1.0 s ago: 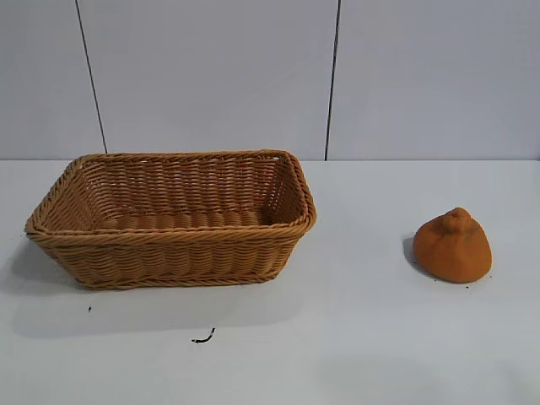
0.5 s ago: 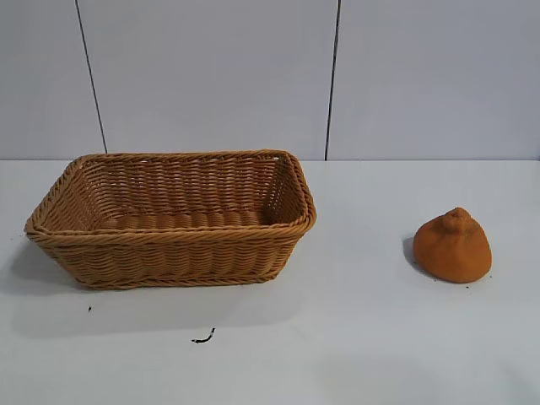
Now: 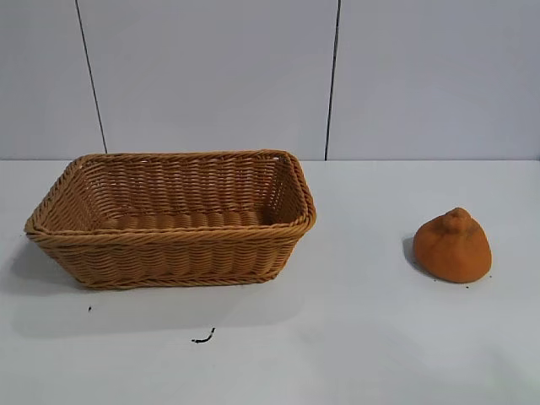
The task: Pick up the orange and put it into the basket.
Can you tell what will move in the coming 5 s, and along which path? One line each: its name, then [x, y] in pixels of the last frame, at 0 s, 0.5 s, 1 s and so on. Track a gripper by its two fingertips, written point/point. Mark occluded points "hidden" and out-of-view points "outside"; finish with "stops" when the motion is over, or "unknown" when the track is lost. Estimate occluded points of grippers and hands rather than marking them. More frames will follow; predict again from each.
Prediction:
orange plush fruit: [452, 246] [452, 246] [452, 246] [452, 246] [452, 246] [455, 245] [468, 212] [423, 128] [329, 84] [228, 124] [209, 198]
black robot gripper: outside outside outside [437, 228]/[525, 240] [429, 238]/[514, 250] [443, 245]/[492, 242] [460, 212]/[495, 196] [416, 128]/[452, 108] [322, 85]/[357, 65] [223, 126]/[254, 110] [205, 198]/[230, 184]

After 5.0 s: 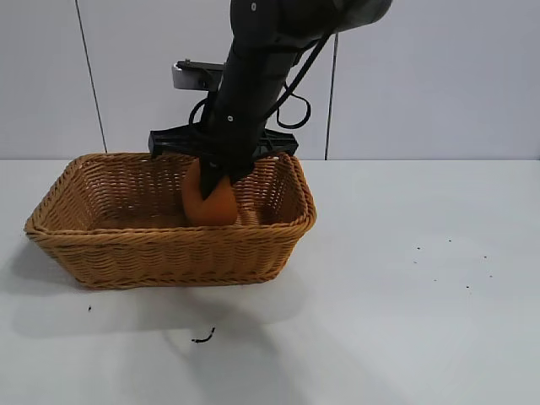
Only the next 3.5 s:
orange plush fruit: [209, 198] [222, 214] stops
black robot gripper: [205, 198]/[230, 184] [177, 169]/[254, 161] [269, 105]/[343, 100] [382, 109]/[457, 108] [452, 135]/[534, 135] outside outside outside

